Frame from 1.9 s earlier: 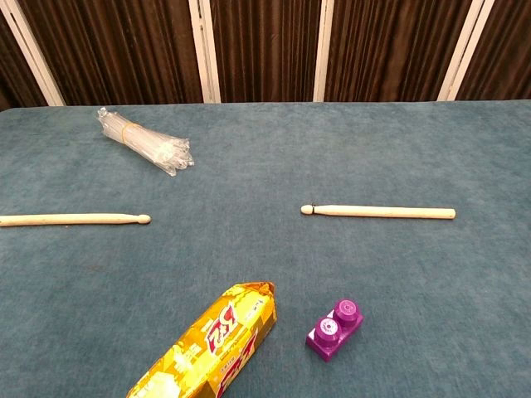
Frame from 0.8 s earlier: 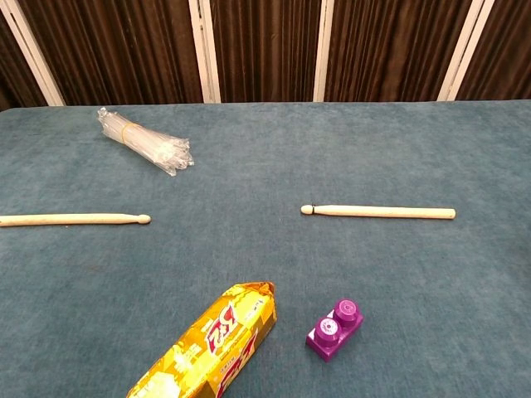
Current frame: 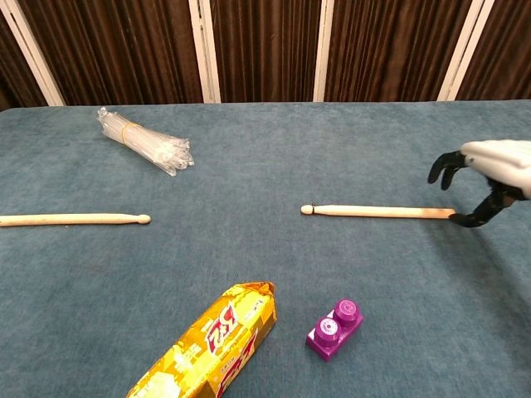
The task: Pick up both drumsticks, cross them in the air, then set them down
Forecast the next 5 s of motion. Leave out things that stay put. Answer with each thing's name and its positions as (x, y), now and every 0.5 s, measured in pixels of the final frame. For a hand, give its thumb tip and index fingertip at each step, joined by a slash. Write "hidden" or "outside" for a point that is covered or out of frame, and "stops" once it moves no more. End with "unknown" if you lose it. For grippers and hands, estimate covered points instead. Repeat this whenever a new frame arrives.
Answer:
wooden drumstick with black band: (378, 211) (378, 211) (379, 213) (380, 215) (381, 218) (380, 219) (377, 218) (366, 203) (377, 140) (423, 41) (446, 0)
right robot hand: (450, 217)/(431, 182) (417, 228)/(405, 201) (410, 226)/(401, 203) (406, 225)/(399, 206) (401, 225)/(400, 212) (399, 226)/(399, 214) (395, 227)/(395, 215) (385, 215)/(386, 201) (399, 159)/(402, 143) (447, 66)/(452, 47) (472, 26)/(478, 5)

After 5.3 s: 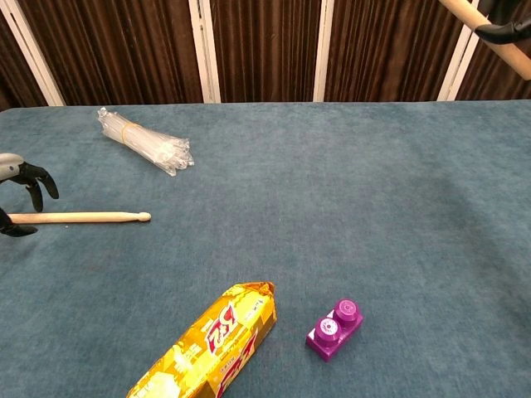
wooden drumstick with black band: (448, 0) (454, 15) (459, 32) (460, 36) (461, 40) (461, 46) (461, 49) (462, 48) (463, 41) (452, 21) (417, 0)
plain wooden drumstick: (72, 217) (71, 219) (71, 219) (69, 224) (67, 229) (65, 233) (63, 237) (62, 237) (65, 222) (80, 163) (110, 88)
left robot hand: (37, 231)/(56, 197) (40, 228)/(60, 199) (39, 235)/(60, 204) (44, 231)/(57, 213) (46, 233)/(55, 221) (42, 238)/(48, 229) (39, 245)/(43, 235) (40, 248)/(44, 236) (46, 234)/(48, 222) (63, 182)/(61, 168) (94, 117)/(86, 102)
right robot hand: (475, 31)/(482, 10) (477, 43)/(483, 23) (476, 55)/(483, 36) (478, 58)/(485, 39) (479, 62)/(486, 43) (479, 68)/(485, 49) (479, 71)/(486, 53) (481, 71)/(487, 53) (481, 63)/(487, 45) (475, 48)/(481, 29) (447, 24)/(457, 9)

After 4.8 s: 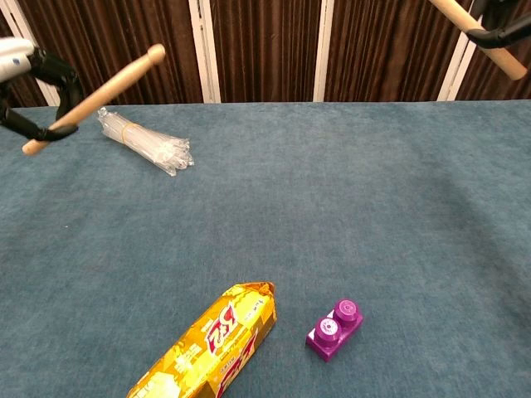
wooden drumstick with black band: (437, 0) (386, 0) (338, 6) (313, 24) (295, 31) (296, 30) (346, 49) (388, 116) (383, 174) (376, 191) (373, 194)
plain wooden drumstick: (94, 101) (135, 68) (193, 65) (219, 68) (253, 67) (251, 64) (178, 106) (116, 184) (109, 222) (104, 222) (101, 232)
left robot hand: (77, 128)/(69, 114) (119, 100)/(113, 84) (173, 96)/(168, 79) (198, 101)/(192, 84) (230, 101)/(224, 83) (228, 99)/(221, 81) (157, 132)/(154, 115) (96, 198)/(99, 183) (90, 233)/(95, 219) (87, 231)/(92, 218) (71, 221)/(96, 200)
right robot hand: (466, 33)/(474, 15) (418, 11)/(431, 0) (365, 32)/(370, 12) (342, 47)/(346, 28) (328, 54)/(330, 34) (327, 52)/(329, 32) (374, 67)/(377, 48) (414, 129)/(413, 112) (409, 183)/(404, 168) (399, 199)/(395, 185) (396, 202)/(393, 188)

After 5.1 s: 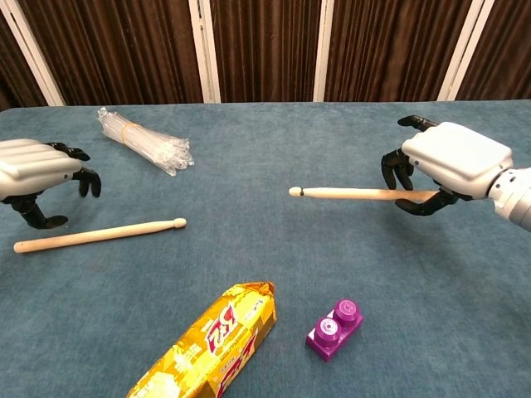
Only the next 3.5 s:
wooden drumstick with black band: (373, 194) (368, 197) (375, 197) (384, 199) (384, 206) stops
left robot hand: (67, 219)/(97, 196) (32, 194)/(83, 123) (5, 160)/(46, 80) (0, 153)/(35, 72) (0, 155)/(33, 75) outside outside outside
right robot hand: (396, 202)/(392, 188) (389, 205)/(387, 191) (394, 205)/(391, 192) (402, 211)/(387, 187) (420, 211)/(395, 160) (468, 180)/(453, 105) outside outside

